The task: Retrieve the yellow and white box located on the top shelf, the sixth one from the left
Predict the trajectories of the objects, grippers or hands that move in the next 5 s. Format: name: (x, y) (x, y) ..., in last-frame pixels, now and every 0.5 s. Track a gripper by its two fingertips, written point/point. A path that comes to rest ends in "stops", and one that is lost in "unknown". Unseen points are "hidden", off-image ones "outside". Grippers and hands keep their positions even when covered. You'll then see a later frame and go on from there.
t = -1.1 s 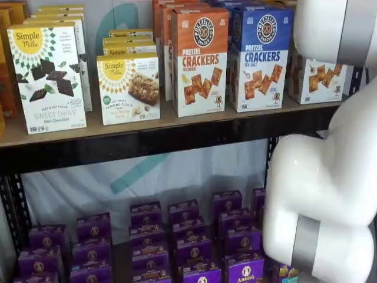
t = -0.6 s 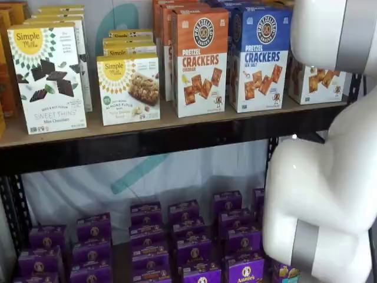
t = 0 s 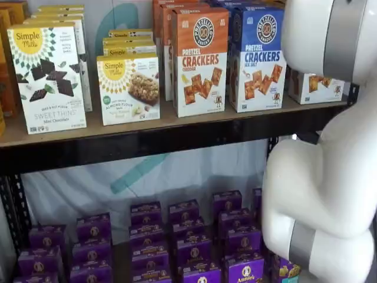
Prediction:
yellow and white pretzel crackers box: (322, 54) (322, 54) (322, 54) (322, 54) (322, 54) (324, 55) (324, 55) (326, 55) (328, 55) (330, 55) (338, 63)
robot gripper: (307, 54)/(362, 54) (310, 48)/(364, 48) (311, 41)/(363, 41) (310, 38)/(361, 38) (308, 35)/(357, 35) (308, 35)/(355, 35) (309, 36)/(355, 36) (310, 36)/(357, 36) (313, 36)/(359, 37) (315, 36)/(362, 38) (321, 43)/(371, 45)

